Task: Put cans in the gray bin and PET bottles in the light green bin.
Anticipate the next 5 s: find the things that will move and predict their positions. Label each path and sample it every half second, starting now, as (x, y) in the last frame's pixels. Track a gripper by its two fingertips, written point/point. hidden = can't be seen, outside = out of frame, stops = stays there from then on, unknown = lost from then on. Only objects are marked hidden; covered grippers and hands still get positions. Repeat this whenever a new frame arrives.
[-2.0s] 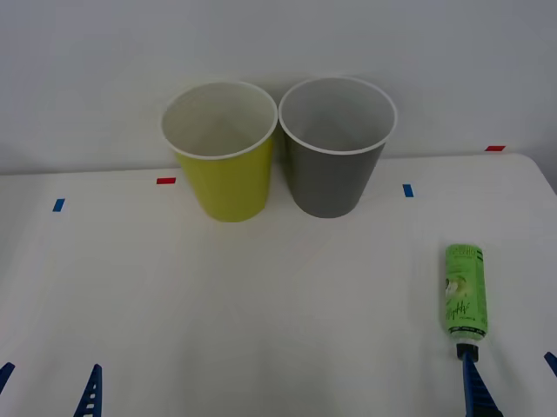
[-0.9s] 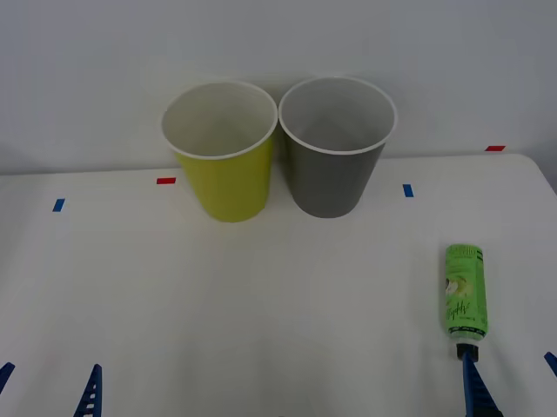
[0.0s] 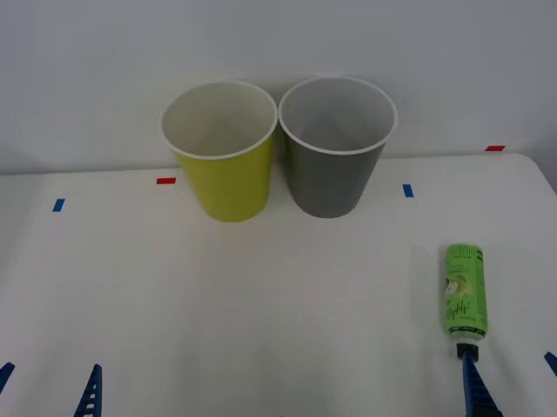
robot's right gripper: (470, 358)/(545, 358) (478, 366)/(553, 364) (466, 352)/(537, 351) (463, 325)/(529, 329) (472, 295)/(541, 309) (458, 282)/(522, 295) (471, 276)/(534, 289) (472, 276)/(535, 290) (465, 268)/(525, 280) (453, 268)/(511, 279) (452, 266)/(509, 279)

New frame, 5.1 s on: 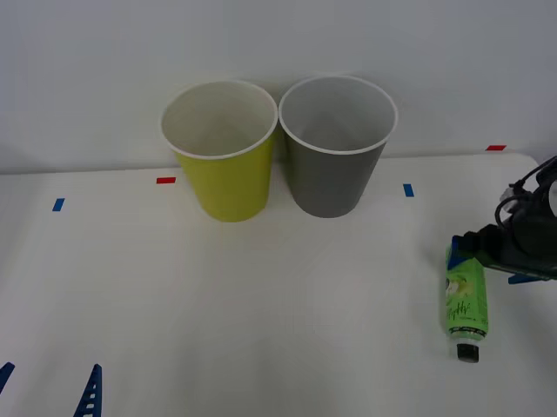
green-labeled PET bottle: (466, 298) (466, 298) (466, 298) (467, 298) (470, 298) (474, 296) (474, 268) (475, 242) (474, 226) (462, 194) (450, 161)
robot's right gripper: (452, 266)/(509, 279) (440, 265)/(495, 278) (434, 265)/(487, 279) (441, 269)/(489, 279) (460, 272)/(469, 274) (462, 271)/(468, 272) (463, 252)/(470, 253) (467, 209)/(474, 210) (462, 190)/(470, 190) (443, 165)/(451, 164) (438, 142)/(447, 140)

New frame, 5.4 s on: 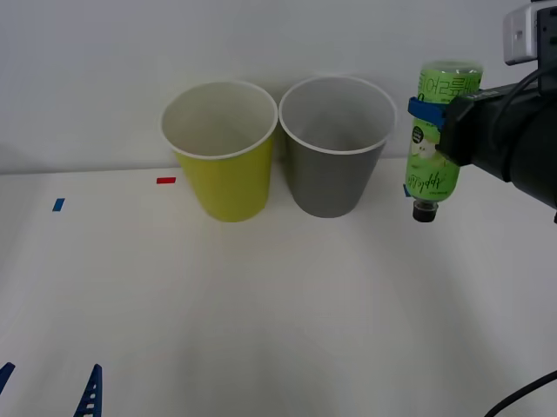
green-labeled PET bottle: (440, 134) (375, 96) (311, 57) (256, 38) (216, 29) (209, 31) (205, 36) (202, 35) (210, 119) (214, 157) (214, 159)
robot's right gripper: (427, 99)/(436, 97) (370, 52)/(380, 49) (296, 3)/(305, 0) outside outside outside outside outside (137, 2)/outside stops

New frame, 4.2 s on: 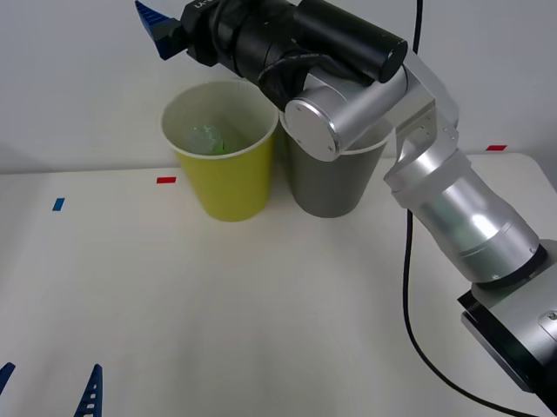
robot's right gripper: (135, 1)/outside (133, 0)/outside (145, 3)/outside (210, 10)/outside (318, 45)/(387, 13) (394, 92)/(466, 69) (433, 160)/(503, 151) (434, 201)/(504, 193) (442, 234)/(512, 224) (464, 303)/(534, 297) (458, 343)/(529, 337)

